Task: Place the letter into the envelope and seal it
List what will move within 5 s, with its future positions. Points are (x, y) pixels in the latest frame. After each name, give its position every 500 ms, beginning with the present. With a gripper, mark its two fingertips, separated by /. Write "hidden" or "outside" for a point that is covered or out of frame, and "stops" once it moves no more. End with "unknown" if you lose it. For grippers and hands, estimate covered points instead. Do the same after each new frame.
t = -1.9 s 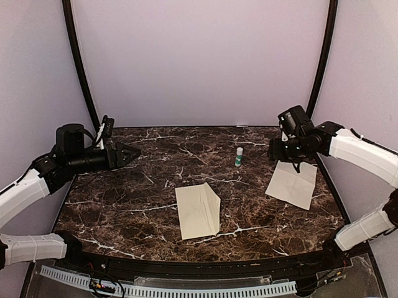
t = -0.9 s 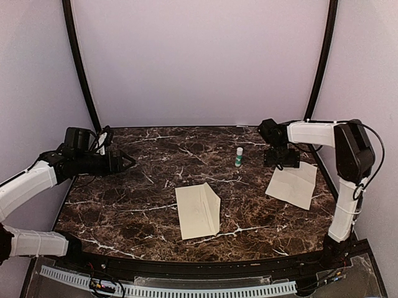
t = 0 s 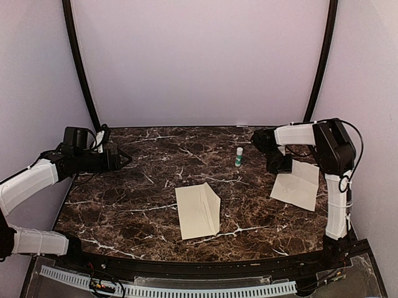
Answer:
creased cream paper letter: (297, 185) (300, 187) (303, 188) (303, 188) (303, 188) (303, 188) (303, 188) (300, 187) (291, 185) (267, 181) (252, 178)
green and white glue stick: (239, 156) (239, 156) (239, 156) (239, 156) (239, 156) (239, 156) (239, 156) (239, 156) (239, 156) (235, 156) (224, 155)
robot's right gripper: (281, 171)/(292, 171) (287, 171)/(287, 171) (280, 175)/(281, 175) (278, 169)/(293, 172) (308, 174)/(326, 185) (315, 179)/(332, 190) (310, 179)/(326, 189) (311, 179)/(327, 190) (300, 177)/(314, 185) (270, 178)/(284, 183) (258, 178)/(271, 184)

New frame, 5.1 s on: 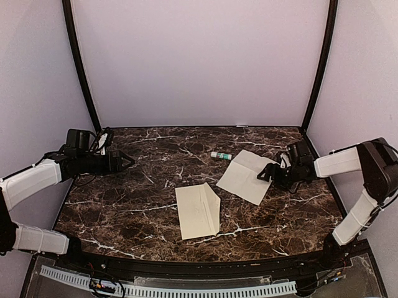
creased cream paper letter: (248, 177) (248, 177) (248, 177) (248, 177) (253, 177) (254, 176) (232, 173) (215, 192) (213, 193) stops
robot's left gripper: (121, 165)/(134, 162) (122, 167)/(134, 163) (123, 168)/(135, 164) (123, 169)/(135, 165) (125, 169)/(137, 166) (147, 154)/(156, 153) (180, 154)/(188, 166) (192, 168)/(202, 187) (191, 172)/(202, 190) (192, 181)/(201, 196) (194, 186)/(200, 195)
robot's right gripper: (258, 177)/(271, 184) (262, 175)/(272, 183) (266, 177)/(271, 182) (269, 181)/(269, 182) (273, 177)/(274, 177) (268, 155)/(269, 155) (238, 149)/(239, 149) (213, 163)/(213, 163) (209, 164)/(209, 164) (207, 162)/(207, 162) (204, 161)/(204, 161)

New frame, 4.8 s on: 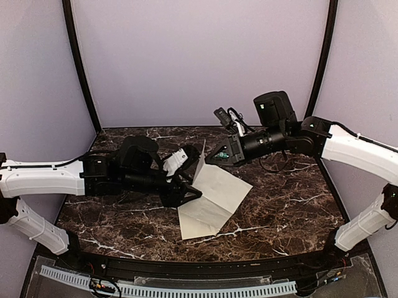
creased cream paper letter: (212, 192) (212, 190) (212, 192) (211, 173) (214, 165) (216, 162) (216, 167) (216, 172) (211, 173) (209, 175) (215, 176)
robot's left gripper: (194, 183)/(201, 195) (195, 189)/(198, 194) (198, 195)/(198, 196) (193, 177)/(193, 178) (193, 165)/(193, 165) (196, 170)/(196, 170) (194, 167)/(193, 169) (189, 154)/(188, 154) (187, 152)/(186, 152) (193, 165)/(193, 165) (194, 170)/(193, 169)
robot's right gripper: (206, 161)/(206, 161) (203, 163)/(203, 163) (202, 160)/(210, 161) (236, 148)/(247, 148) (227, 166)/(232, 166) (229, 163)/(227, 163) (226, 166)/(226, 166) (225, 170)/(225, 170) (220, 177)/(219, 176) (215, 152)/(215, 152) (225, 145)/(225, 145)

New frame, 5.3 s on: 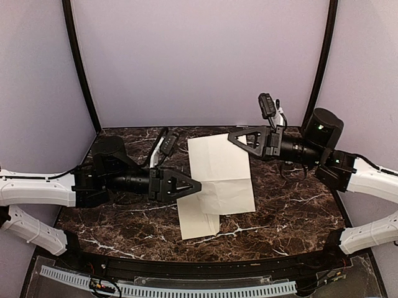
creased cream paper letter: (221, 175) (225, 170) (217, 171) (219, 185) (224, 194) (227, 200) (229, 201) (227, 201) (223, 201) (220, 200) (218, 199)
robot's left gripper: (200, 182)/(200, 185) (206, 185)/(207, 189) (198, 182)/(198, 182) (201, 186)/(202, 186) (209, 192)/(209, 192) (212, 196)/(212, 196) (212, 193)/(213, 197) (191, 167)/(194, 173) (205, 181)/(206, 186) (207, 182)/(207, 182) (202, 178)/(202, 178)
robot's right gripper: (229, 136)/(229, 137) (239, 129)/(238, 129) (236, 135)/(237, 141) (249, 130)/(257, 131) (221, 179)/(223, 173) (224, 185)/(224, 181) (222, 184)/(222, 184) (220, 186)/(220, 186) (216, 185)/(216, 185) (215, 186)/(215, 186) (224, 180)/(225, 176)

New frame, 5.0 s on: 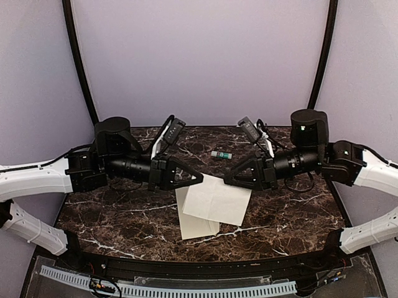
creased cream paper letter: (218, 199) (215, 197) (217, 204) (216, 209) (216, 211) (216, 205) (217, 193) (219, 188) (220, 192) (223, 203) (222, 206)
robot's left gripper: (202, 178)/(202, 178) (199, 176)/(199, 176) (190, 165)/(194, 172) (209, 175)/(212, 184) (212, 190)/(214, 195) (214, 195)/(214, 195) (210, 178)/(210, 179) (211, 175)/(211, 175) (211, 174)/(212, 177) (201, 165)/(208, 171) (214, 182)/(221, 190)
robot's right gripper: (224, 180)/(225, 176) (227, 183)/(227, 182) (226, 190)/(226, 189) (224, 196)/(224, 196) (224, 197)/(224, 197) (224, 197)/(226, 192) (234, 178)/(237, 172) (237, 170)/(236, 168) (235, 170)/(235, 170) (234, 181)/(234, 181) (231, 188)/(231, 188)

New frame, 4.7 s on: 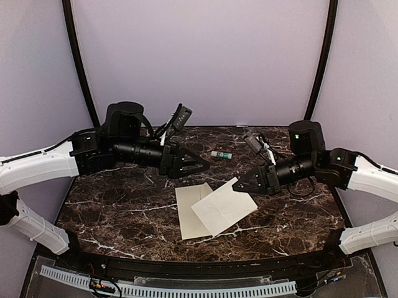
creased cream paper letter: (225, 207) (220, 205) (213, 194) (207, 169) (205, 144) (205, 144) (207, 145) (216, 151) (228, 166) (222, 194) (219, 204)
robot's left gripper: (202, 160)/(209, 166) (216, 190)/(222, 198) (216, 196)/(216, 197) (203, 158)/(203, 158) (197, 136)/(197, 136) (198, 136)/(198, 136) (200, 138)/(200, 138) (199, 152)/(204, 150) (179, 187)/(190, 182) (158, 219)/(170, 212) (162, 226)/(174, 221)
robot's right gripper: (234, 187)/(234, 187) (229, 188)/(229, 187) (223, 183)/(223, 182) (234, 162)/(238, 162) (223, 156)/(226, 159) (215, 151)/(215, 153) (213, 148)/(213, 149) (217, 147)/(217, 147) (233, 168)/(233, 168) (224, 195)/(224, 195) (222, 206)/(222, 206)

